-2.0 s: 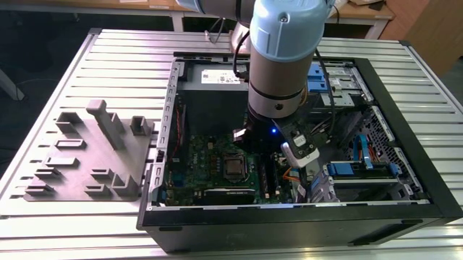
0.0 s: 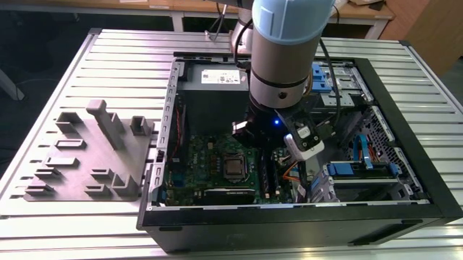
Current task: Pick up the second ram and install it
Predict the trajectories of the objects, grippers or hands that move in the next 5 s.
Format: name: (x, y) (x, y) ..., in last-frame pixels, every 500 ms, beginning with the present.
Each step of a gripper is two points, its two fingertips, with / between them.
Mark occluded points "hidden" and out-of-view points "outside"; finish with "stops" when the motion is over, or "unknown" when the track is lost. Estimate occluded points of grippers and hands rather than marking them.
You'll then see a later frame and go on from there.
gripper: (266, 155)/(260, 155) (266, 155)/(260, 155) (265, 155)/(260, 155) (263, 155)/(263, 155) (263, 155)/(263, 155) (263, 155)/(263, 155) (263, 154)/(263, 154) (262, 151)/(262, 151) (261, 147)/(261, 147) (261, 143)/(261, 143) (260, 140)/(260, 140)

